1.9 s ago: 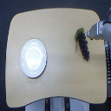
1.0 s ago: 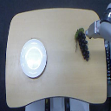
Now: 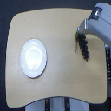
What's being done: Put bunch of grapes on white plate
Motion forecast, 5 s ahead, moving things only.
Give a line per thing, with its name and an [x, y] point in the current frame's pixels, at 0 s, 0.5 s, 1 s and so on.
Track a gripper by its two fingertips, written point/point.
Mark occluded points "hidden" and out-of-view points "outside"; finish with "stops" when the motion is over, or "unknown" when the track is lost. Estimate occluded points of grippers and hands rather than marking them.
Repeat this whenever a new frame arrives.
bunch of dark grapes: [82, 43] [82, 43] [82, 43] [82, 43] [83, 44] [84, 44] [84, 44] [84, 44] [82, 42] [80, 39] [73, 40]
robot gripper: [82, 34]/[96, 36] [79, 36]/[93, 37] [78, 38]/[91, 40] [77, 40]/[90, 42] [78, 41]/[90, 42] [80, 41]/[89, 42] [82, 40]/[88, 41] [82, 39]/[86, 40] [80, 37]/[84, 38] [78, 35]/[82, 35] [71, 36]/[75, 36]

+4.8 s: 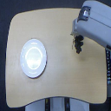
bunch of dark grapes: [79, 38] [63, 44] [49, 51] [38, 56] [35, 58] [32, 59] [33, 58] [35, 57] stops
robot gripper: [77, 33]/[81, 34] [62, 39]/[65, 40] [46, 46]/[50, 47] [36, 52]/[40, 52] [33, 53]/[37, 54] [30, 55]/[34, 55] [29, 54]/[35, 54] [29, 54]/[38, 54] [27, 49]/[40, 50] [26, 43]/[41, 44] [34, 35]/[50, 37]

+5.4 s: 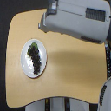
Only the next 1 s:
robot gripper: [46, 32]/[62, 34] [63, 31]/[80, 32] [76, 33]/[92, 35]

